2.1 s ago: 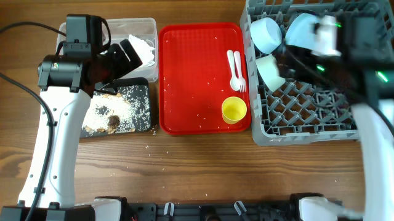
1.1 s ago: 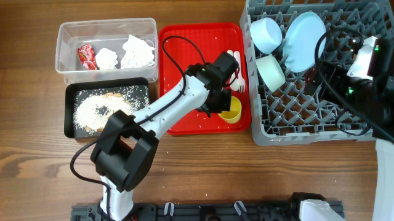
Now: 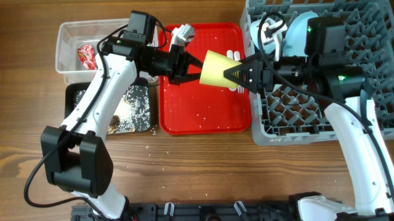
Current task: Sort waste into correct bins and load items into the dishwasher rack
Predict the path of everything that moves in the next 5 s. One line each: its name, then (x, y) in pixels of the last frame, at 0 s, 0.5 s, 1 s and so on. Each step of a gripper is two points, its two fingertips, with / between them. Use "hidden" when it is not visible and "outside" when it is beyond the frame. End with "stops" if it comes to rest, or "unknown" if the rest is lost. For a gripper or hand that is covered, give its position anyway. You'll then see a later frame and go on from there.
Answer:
yellow cup: (220, 69) (221, 68) (245, 71) (271, 86) (287, 114) (277, 119) stops
robot's left gripper: (212, 73)/(212, 73) (211, 73)/(211, 71) (211, 74)/(211, 70) (205, 77)/(212, 72) (173, 78)/(197, 74) (172, 79)/(197, 75) (141, 71)/(164, 61) (123, 70)/(146, 57) stops
robot's right gripper: (223, 74)/(232, 71) (218, 77)/(226, 73) (230, 68)/(238, 66) (278, 96)/(296, 106) (278, 113)/(300, 121) (270, 111)/(298, 121) (229, 69)/(253, 73) (219, 61)/(238, 64) (228, 68)/(243, 70) (227, 68)/(236, 69) (231, 74)/(233, 74)

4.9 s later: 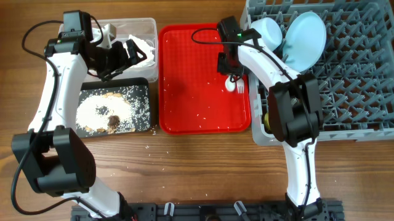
white plastic spoon: (231, 72) (266, 74) (302, 75) (304, 87) (300, 85) stops
robot's right gripper: (230, 73)/(234, 74) (233, 76)/(234, 76) (299, 69)/(302, 70) (301, 84)/(313, 95) (260, 66)/(276, 71) (227, 78)/(242, 78) (230, 82)/(244, 81) (221, 92)/(232, 92) (221, 87)/(226, 87) (224, 88)/(224, 88) (230, 79)/(231, 79)

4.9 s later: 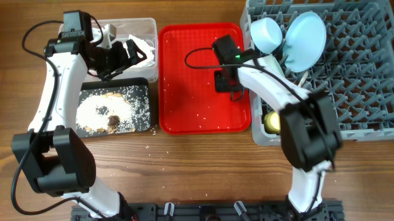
white plastic fork: hidden (336, 59) hidden hidden hidden (314, 95) stops
robot's left gripper: (123, 70)/(146, 57) (123, 70)/(146, 57) (123, 70)/(146, 57) (123, 70)/(146, 57) (123, 70)/(146, 57) (123, 70)/(146, 57) (123, 70)/(146, 57) (116, 69)/(142, 58) (102, 86)/(136, 86) (101, 116)/(132, 114) (104, 119)/(134, 117)
robot's right gripper: (230, 87)/(230, 87) (272, 80)/(272, 80) (301, 89)/(305, 94) (277, 75)/(297, 89) (282, 80)/(315, 84) (271, 111)/(301, 106) (268, 116)/(297, 111) stops

